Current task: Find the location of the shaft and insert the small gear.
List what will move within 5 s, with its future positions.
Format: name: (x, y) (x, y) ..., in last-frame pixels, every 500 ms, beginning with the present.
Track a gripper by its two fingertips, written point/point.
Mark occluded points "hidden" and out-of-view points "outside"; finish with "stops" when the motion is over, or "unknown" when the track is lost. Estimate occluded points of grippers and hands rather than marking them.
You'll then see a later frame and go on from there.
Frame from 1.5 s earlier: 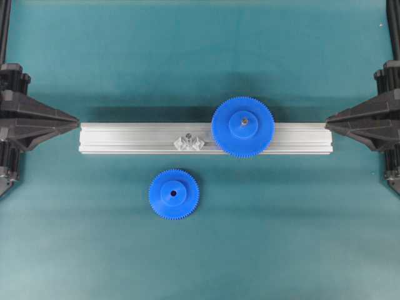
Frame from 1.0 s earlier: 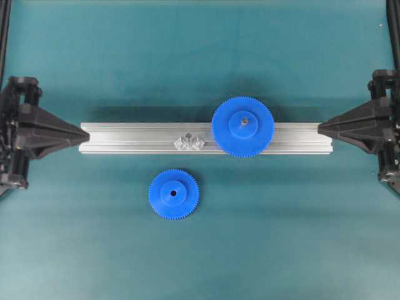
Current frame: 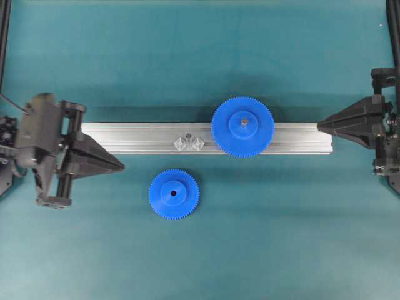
left gripper: (124, 165)/(124, 169) (138, 171)/(137, 175) (151, 177)/(150, 181) (161, 177)/(160, 187) (171, 175)/(168, 194) (175, 175)/(172, 203) (176, 176)/(172, 206) stops

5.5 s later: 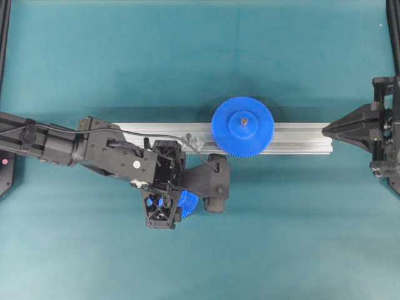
small blue gear: (174, 194) (174, 194) (174, 194) (174, 194) (174, 194) (177, 192) (180, 189) (182, 178) (187, 157) (190, 142) (191, 136)
left gripper: (175, 179)/(173, 209) (175, 179)/(173, 209) (175, 179)/(173, 208) (175, 180)/(173, 207) (175, 181)/(173, 206) (178, 180)/(175, 205) (182, 177)/(179, 202) (184, 165)/(180, 191) (188, 144)/(185, 170) (192, 129)/(188, 155) (193, 123)/(189, 149)

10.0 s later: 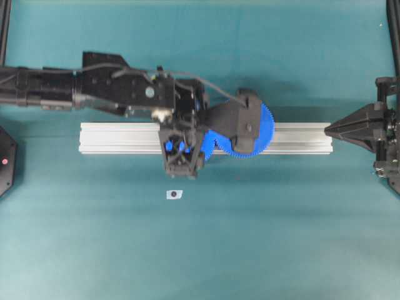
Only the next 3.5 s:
left gripper: (192, 127)/(189, 154) (192, 127)/(189, 156) (189, 117)/(187, 150) (184, 114)/(182, 148) (181, 112)/(180, 145) (178, 109)/(177, 142) stops

